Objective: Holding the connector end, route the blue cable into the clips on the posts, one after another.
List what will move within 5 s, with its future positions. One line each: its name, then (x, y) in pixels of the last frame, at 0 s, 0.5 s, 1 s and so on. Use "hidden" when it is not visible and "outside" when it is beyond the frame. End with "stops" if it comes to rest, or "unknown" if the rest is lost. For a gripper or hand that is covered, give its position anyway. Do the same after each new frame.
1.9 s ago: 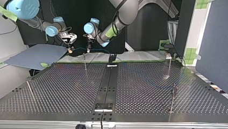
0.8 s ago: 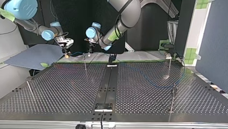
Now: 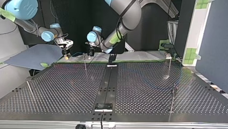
blue cable: (135, 71) (134, 72) (134, 73) (134, 73) (134, 72) (135, 69) (135, 67) stops
robot's left gripper: (89, 58) (91, 62) (94, 64) (95, 67) (94, 65) (95, 61) (92, 59) (88, 56) (86, 51) (83, 52) (85, 51)
robot's right gripper: (68, 57) (68, 59) (67, 60) (67, 62) (67, 62) (67, 62) (68, 61) stops

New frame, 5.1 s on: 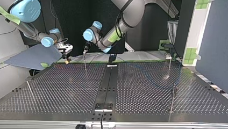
robot's left gripper: (85, 51) (84, 51) (85, 51) (85, 51) (85, 50) (85, 54) (86, 55) (86, 56) (89, 52) (93, 48) (99, 43)

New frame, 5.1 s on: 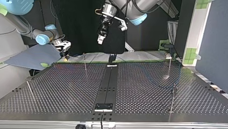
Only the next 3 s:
blue cable: (135, 66) (131, 69) stops
robot's left gripper: (100, 41) (107, 35) (111, 30) stops
robot's right gripper: (67, 58) (60, 65) (57, 68) stops

